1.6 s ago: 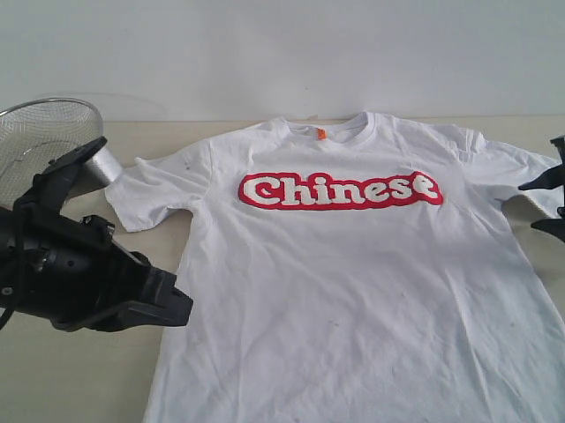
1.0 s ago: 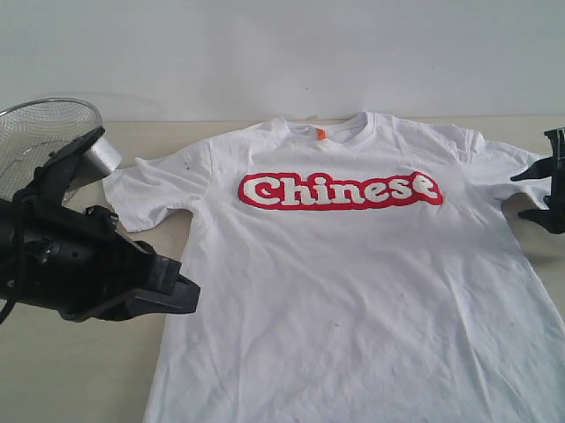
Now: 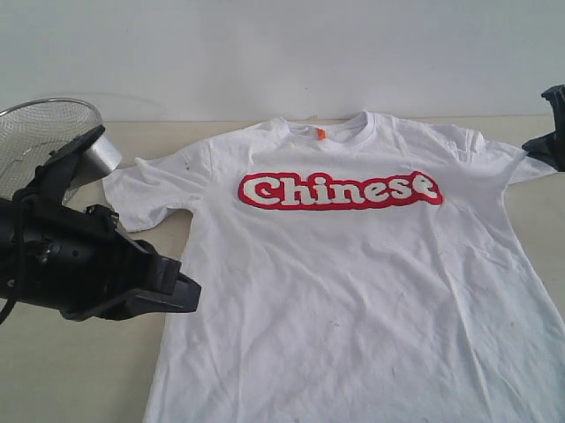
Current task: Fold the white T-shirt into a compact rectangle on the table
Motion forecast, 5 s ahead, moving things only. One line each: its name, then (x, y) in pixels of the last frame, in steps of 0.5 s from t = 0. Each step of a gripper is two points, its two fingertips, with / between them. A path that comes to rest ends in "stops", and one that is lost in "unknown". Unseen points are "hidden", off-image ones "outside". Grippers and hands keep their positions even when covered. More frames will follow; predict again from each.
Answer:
robot's right gripper: (531, 148)/(531, 149) (428, 156)/(428, 156) (416, 190)/(416, 190) (414, 189)/(442, 201) (429, 140)/(463, 149) (449, 176)/(484, 181) (455, 190)/(476, 193) (449, 195)/(482, 200) (462, 202)/(468, 203) (478, 202)/(492, 205) (494, 201)/(530, 209)

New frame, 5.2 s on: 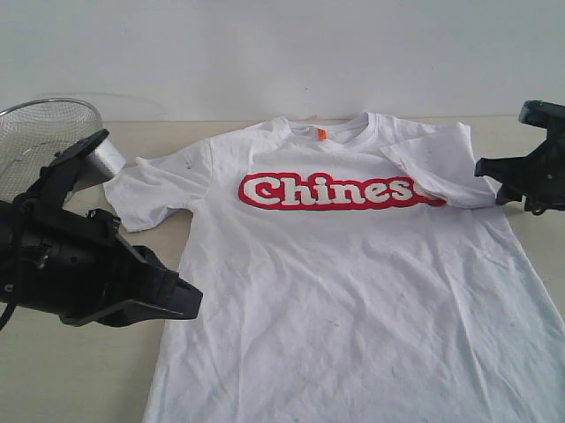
robot's left gripper: (197, 304)/(200, 305) (197, 304)/(200, 305) (197, 304)/(200, 305) (197, 304)/(200, 305) (197, 304)/(200, 305) (197, 304)/(200, 305) (197, 304)/(200, 305) (196, 299)/(199, 299) (169, 207)/(172, 207) (126, 235)/(129, 234) (67, 259)/(83, 249)
robot's right gripper: (500, 201)/(525, 207) (499, 140)/(499, 140) (469, 171)/(469, 171) (503, 157)/(504, 157) (458, 124)/(458, 124) (453, 154)/(453, 154) (467, 151)/(467, 151) (488, 104)/(489, 105) (518, 75)/(519, 76) (426, 170)/(426, 170) (419, 262)/(420, 262)

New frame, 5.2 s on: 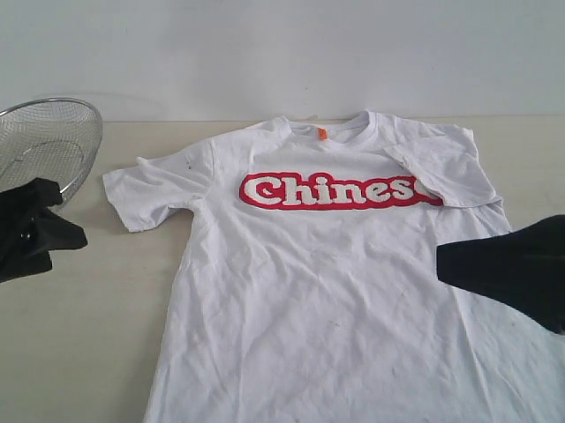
robot's left gripper: (46, 263)/(81, 240) (93, 219)/(119, 195) (107, 217)/(131, 198) (127, 219)/(149, 198) (138, 196)/(140, 194) (180, 160)/(182, 159) (222, 162)/(225, 161) (239, 193)/(241, 192) (255, 192)/(258, 191) (245, 196)/(274, 185) (263, 174)/(292, 161)
robot's right gripper: (432, 263)/(433, 263) (434, 281)/(434, 281) (432, 294)/(432, 294) (434, 281)/(434, 281) (434, 280)/(434, 280) (434, 280)/(434, 280) (434, 280)/(434, 279) (434, 274)/(435, 274) (435, 268)/(435, 268) stops

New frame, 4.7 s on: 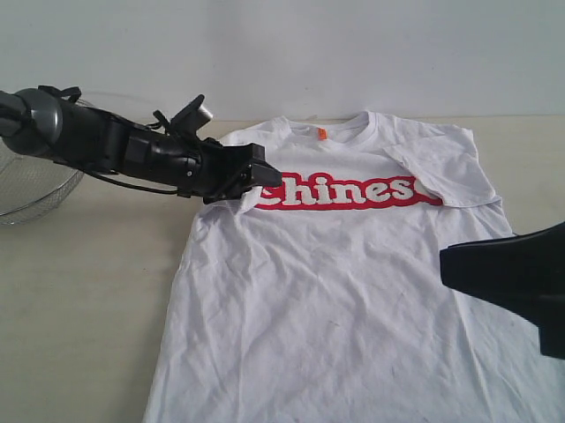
robot's left gripper: (253, 191)/(282, 179) (269, 174)/(295, 161) (184, 156)/(211, 143) (173, 175)/(202, 165) (179, 169)/(203, 158) (187, 156)/(190, 155) (192, 117)/(194, 116) (198, 153)/(201, 152) (182, 138)/(205, 131) (153, 117)/(175, 111) (172, 168)/(184, 167)

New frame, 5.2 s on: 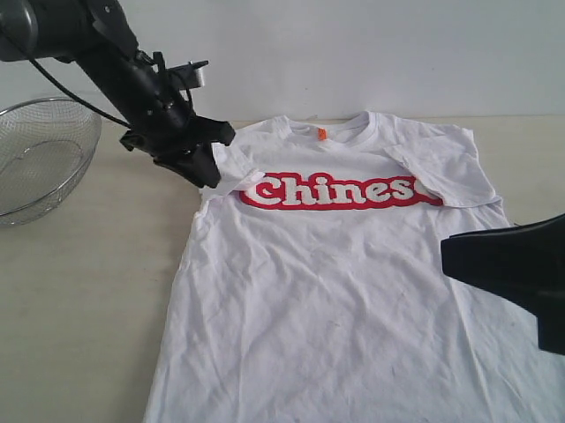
robot's left gripper: (206, 182)/(217, 182) (217, 194)/(228, 194) (193, 211)/(205, 211) (179, 203)/(192, 203) (186, 136)/(197, 135) (201, 144)/(211, 143) (205, 152)/(214, 152) (198, 144)/(207, 144) (191, 119)/(201, 119) (230, 208)/(239, 210) (223, 206)/(233, 210)

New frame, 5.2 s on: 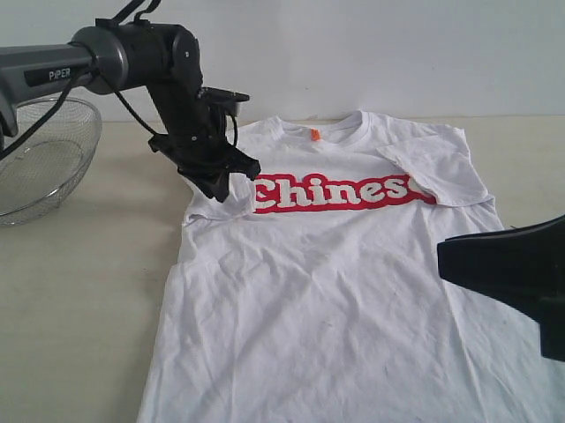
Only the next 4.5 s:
robot's left gripper: (216, 195)/(226, 198) (199, 204)/(208, 208) (170, 203)/(180, 206) (169, 142)/(178, 144) (179, 145)/(182, 145) (177, 165)/(179, 165) (167, 159)/(170, 160) (166, 82)/(169, 82) (160, 201)/(163, 200) (100, 406)/(104, 406)
robot's right gripper: (433, 259)/(433, 258) (433, 259)/(433, 258) (433, 259)/(433, 258) (432, 258)/(433, 258) (431, 257)/(432, 257) (431, 257)/(432, 257) (431, 256)/(432, 256) (434, 256)/(434, 256) (462, 271)/(463, 271) (435, 270)/(436, 270)

